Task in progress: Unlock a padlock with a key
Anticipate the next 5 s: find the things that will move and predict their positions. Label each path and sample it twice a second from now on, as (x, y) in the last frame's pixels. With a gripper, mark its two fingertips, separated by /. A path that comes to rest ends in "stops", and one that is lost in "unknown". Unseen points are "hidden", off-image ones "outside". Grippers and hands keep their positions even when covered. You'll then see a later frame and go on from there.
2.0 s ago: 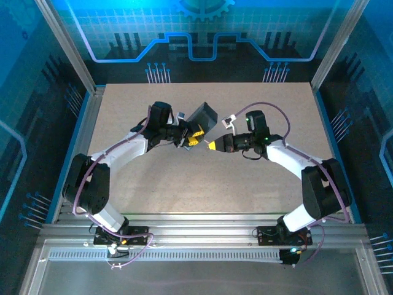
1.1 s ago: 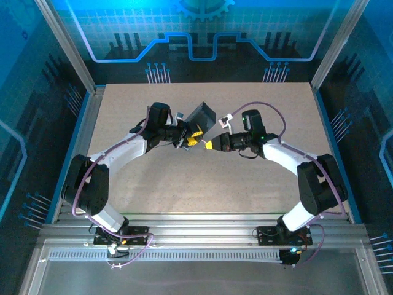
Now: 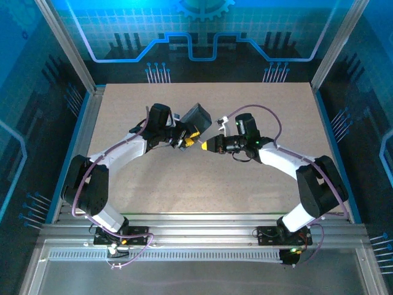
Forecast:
dark blue tin box with painted lid: (191, 127) (190, 128) (189, 128) (187, 127) (187, 133) (187, 135) (186, 136) (183, 138) (180, 141) stops
small black padlock: (194, 139) (193, 140) (192, 140) (191, 138) (192, 143) (191, 144) (190, 144) (188, 146) (185, 147) stops
silver keys on a ring: (202, 144) (200, 145) (198, 146) (196, 143) (196, 147) (196, 148) (196, 149) (194, 151) (192, 154) stops
robot's left gripper: (196, 136)/(198, 132) (194, 138)/(197, 134) (193, 138)/(196, 134) (193, 136)/(196, 132) (192, 140)/(195, 136) (192, 140)/(195, 136) (191, 140)/(194, 135) (190, 142)/(193, 137) (185, 146)/(189, 141) stops
robot's right gripper: (203, 145)/(203, 145) (201, 147)/(201, 147) (200, 145)/(200, 145) (196, 141)/(196, 141) (200, 138)/(205, 138) (197, 144)/(200, 144) (197, 145)/(197, 145) (198, 142)/(200, 142) (208, 151)/(213, 145) (194, 151)/(198, 143) (193, 150)/(195, 144)

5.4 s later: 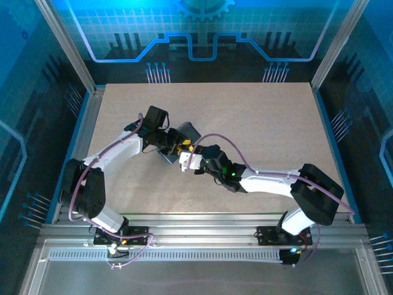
robot's right gripper: (190, 152)/(192, 147) (186, 154)/(189, 147) (196, 151)/(199, 145) (195, 152)/(197, 146) (192, 150)/(193, 145) (191, 148)/(191, 146) (191, 146)/(191, 146) (196, 143)/(196, 143) (195, 144)/(200, 144) (186, 144)/(191, 144) (186, 142)/(186, 142)

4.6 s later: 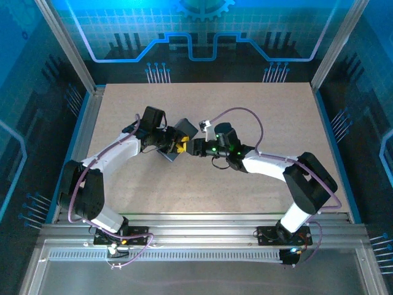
dark blue tin box with painted lid: (177, 140) (176, 139) (181, 149) (186, 149) (188, 150) stops
small black padlock: (183, 144) (181, 143) (185, 143) (189, 142) (192, 142) stops
silver keys on a ring: (189, 149) (187, 149) (192, 149) (198, 149) hidden hidden hidden (203, 152) (201, 154) stops
robot's left gripper: (185, 144)/(187, 138) (182, 143)/(185, 138) (172, 142)/(177, 133) (166, 142)/(174, 136) (173, 144)/(181, 140) (174, 142)/(183, 138) stops
robot's right gripper: (185, 143)/(190, 143) (185, 142)/(186, 142) (191, 142)/(191, 142) (195, 141)/(196, 141) (199, 142)/(199, 142) (199, 149)/(202, 142) (206, 146)/(213, 138) (203, 143)/(211, 142) (199, 143)/(204, 144) (196, 148)/(203, 149) (197, 150)/(199, 150)

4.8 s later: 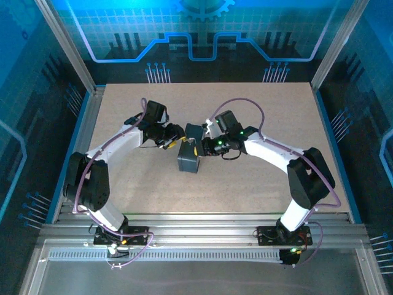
dark blue tin box with painted lid: (190, 148) (190, 148) (190, 148) (192, 144) (195, 141) (197, 139) stops
small black padlock: (195, 144) (195, 143) (195, 142) (197, 138) (200, 133) (202, 129) (221, 129) (230, 145) (227, 147) stops
silver keys on a ring: (198, 155) (199, 152) (200, 149) (201, 146) (204, 143) (206, 141) (219, 131) (229, 157) (225, 157) stops
robot's left gripper: (175, 140)/(182, 135) (174, 139)/(181, 135) (173, 139)/(181, 135) (178, 143)/(185, 139) (183, 144)/(188, 141) (187, 142)/(192, 140) (188, 143)/(195, 138) (176, 128)/(183, 122) (166, 132)/(174, 126) stops
robot's right gripper: (196, 151)/(199, 152) (195, 146)/(201, 147) (197, 142)/(199, 142) (201, 139)/(202, 140) (201, 135)/(203, 135) (203, 127)/(204, 128) (222, 129)/(223, 129) (234, 141)/(240, 143) (204, 129)/(222, 130) (185, 135)/(205, 132) (187, 136)/(207, 131)

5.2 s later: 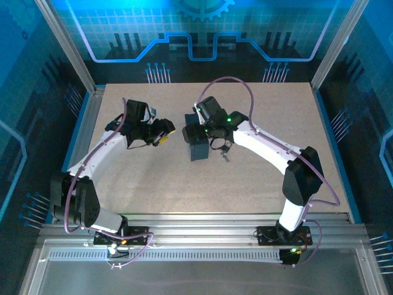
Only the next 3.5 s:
dark blue tin box with painted lid: (196, 137) (195, 136) (186, 135) (187, 139) (182, 139) stops
robot's left gripper: (166, 134)/(173, 128) (164, 136)/(172, 130) (160, 137)/(169, 132) (154, 140)/(163, 135) (154, 138)/(163, 134) (139, 135)/(159, 129) (126, 145)/(147, 145) (127, 137)/(148, 137)
robot's right gripper: (188, 132)/(209, 128) (189, 143)/(209, 139) (183, 140)/(196, 145) (186, 144)/(201, 150) (181, 142)/(195, 148) (215, 132)/(232, 135) (252, 140)/(273, 139) (255, 141)/(276, 139)

